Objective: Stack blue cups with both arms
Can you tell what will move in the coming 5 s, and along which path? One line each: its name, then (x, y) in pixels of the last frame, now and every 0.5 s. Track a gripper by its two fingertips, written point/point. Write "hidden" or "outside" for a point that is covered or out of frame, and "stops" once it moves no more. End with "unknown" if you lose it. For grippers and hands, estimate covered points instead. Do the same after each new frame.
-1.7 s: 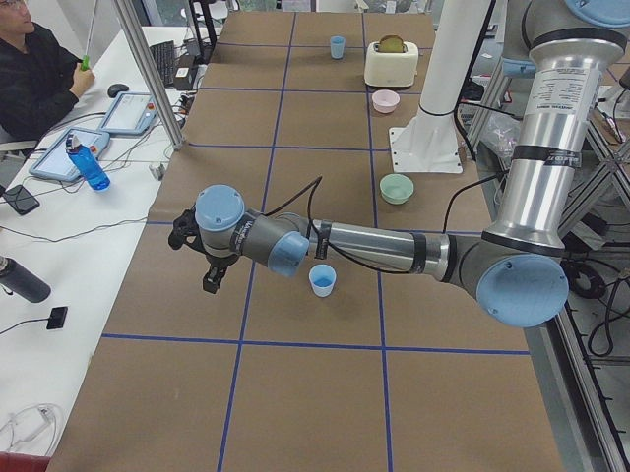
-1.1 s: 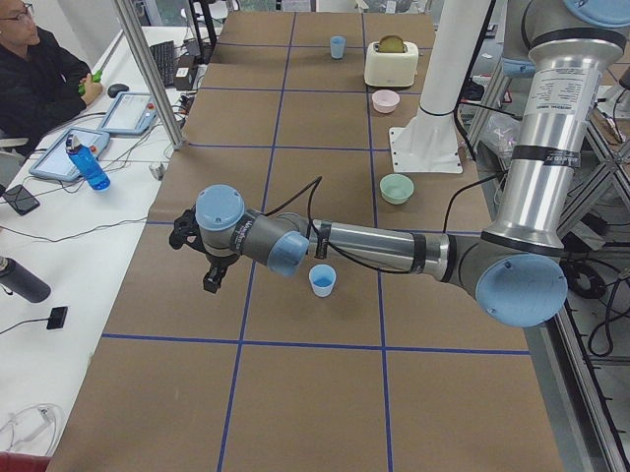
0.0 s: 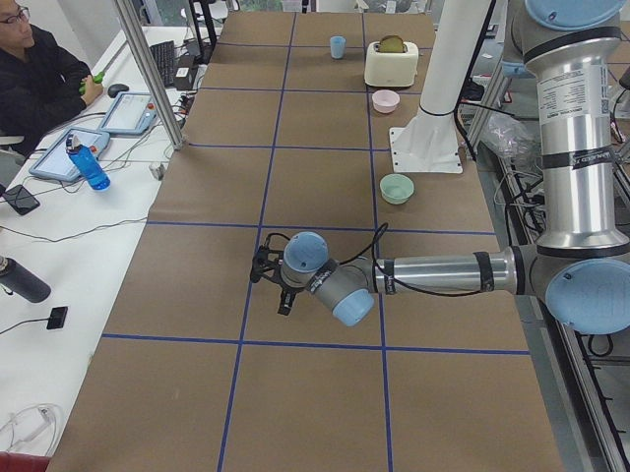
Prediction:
light blue cup: hidden hidden (322, 280) (322, 280) (322, 280) (322, 280) (319, 271) (311, 244) (299, 207) (293, 182) (290, 163)
robot's left gripper: (284, 306)/(293, 276) (299, 299)/(306, 271) (305, 300)/(313, 272) (310, 304)/(317, 276) (311, 304)/(318, 278) (314, 295)/(316, 286) (315, 287)/(315, 286) (307, 249)/(308, 248) (294, 212)/(294, 212) (284, 186)/(285, 186) (284, 167)/(284, 166)
robot's right gripper: (304, 14)/(304, 7) (312, 16)/(312, 9) (316, 17)/(316, 11) (320, 18)/(320, 11) (324, 19)/(324, 12) (325, 19)/(325, 13) (326, 21)/(326, 14) (329, 26)/(329, 20) (332, 31)/(331, 24) (336, 34)/(335, 27) (339, 36)/(337, 29)

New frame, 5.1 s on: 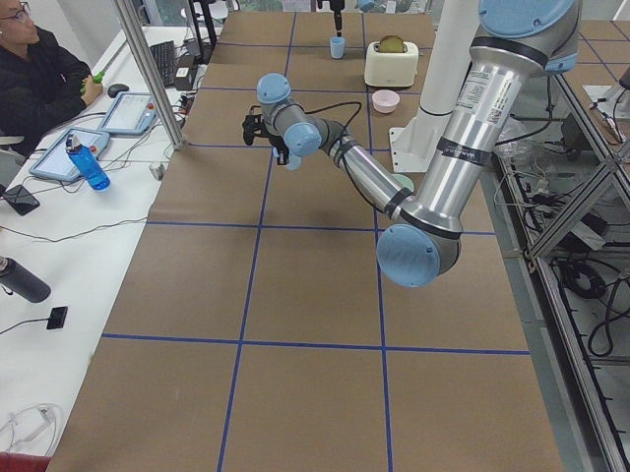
light blue cup: (289, 157) (292, 149) (295, 143) (297, 140) (300, 138) (302, 136) (306, 136) (309, 136) (314, 137) (317, 138) (319, 139)
light blue cup: (338, 47) (338, 47) (336, 47) (330, 45) (324, 43) (315, 39) (297, 29) (280, 19) stops
robot's left gripper: (285, 164)/(285, 163) (289, 154)/(289, 153) (292, 149)/(292, 148) (296, 143)/(296, 142) (297, 141)/(297, 140) (302, 140)/(302, 140) (307, 140)/(307, 139) (309, 142)/(309, 141) (312, 143)/(312, 143) (314, 144)/(314, 143) (313, 145)/(314, 135)
robot's right gripper: (339, 37)/(337, 30) (339, 40)/(337, 33) (339, 43)/(337, 36) (336, 44)/(335, 41) (328, 43)/(327, 42) (312, 35)/(312, 34) (292, 24)/(292, 24) (280, 15)/(280, 15) (277, 14)/(277, 14) stops

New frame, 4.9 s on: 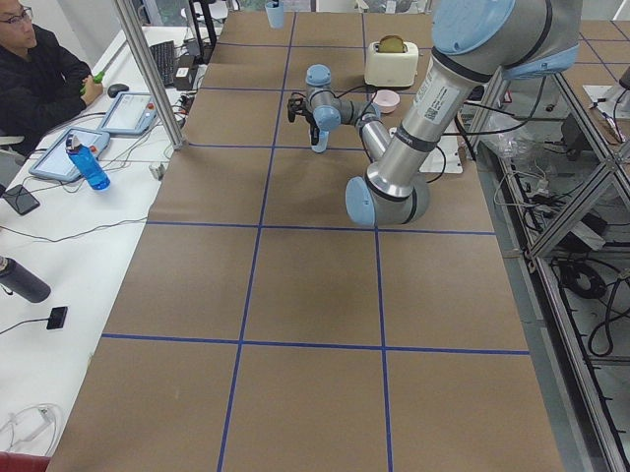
light blue cup: (276, 15) (277, 24) (279, 33) (284, 50) (294, 74) (303, 92) (306, 104) (309, 116) (314, 118) (316, 121) (318, 124)
robot's left gripper: (314, 144)/(314, 139) (310, 145)/(311, 127) (292, 154)/(295, 134) (271, 174)/(277, 152) (259, 202)/(268, 178) (256, 221)/(266, 196) (249, 227)/(260, 200) (243, 225)/(253, 197) (237, 232)/(250, 203) stops
robot's right gripper: (276, 12)/(276, 12) (274, 16)/(274, 16) (278, 29)/(279, 29) (285, 47)/(286, 47) (297, 70)/(297, 70) (306, 88)/(306, 88) (308, 104)/(308, 103) (312, 113)/(312, 112) (316, 114)/(316, 114) (320, 116)/(320, 115) (321, 117)/(321, 116)

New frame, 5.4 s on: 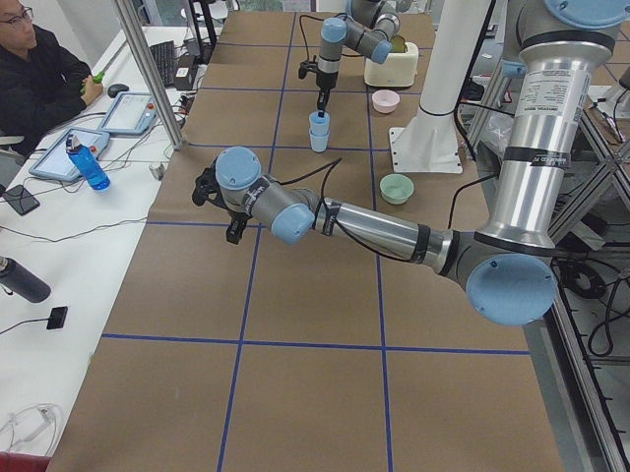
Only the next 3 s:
robot's left gripper: (238, 236)/(251, 207) (238, 236)/(251, 207) (239, 238)/(251, 208) (230, 256)/(243, 225) (220, 281)/(234, 248) (216, 294)/(231, 260) (216, 297)/(232, 263)
robot's right gripper: (321, 117)/(321, 116) (314, 114)/(317, 106) (285, 77)/(290, 69) (269, 33)/(272, 26) (281, 3)/outside outside outside

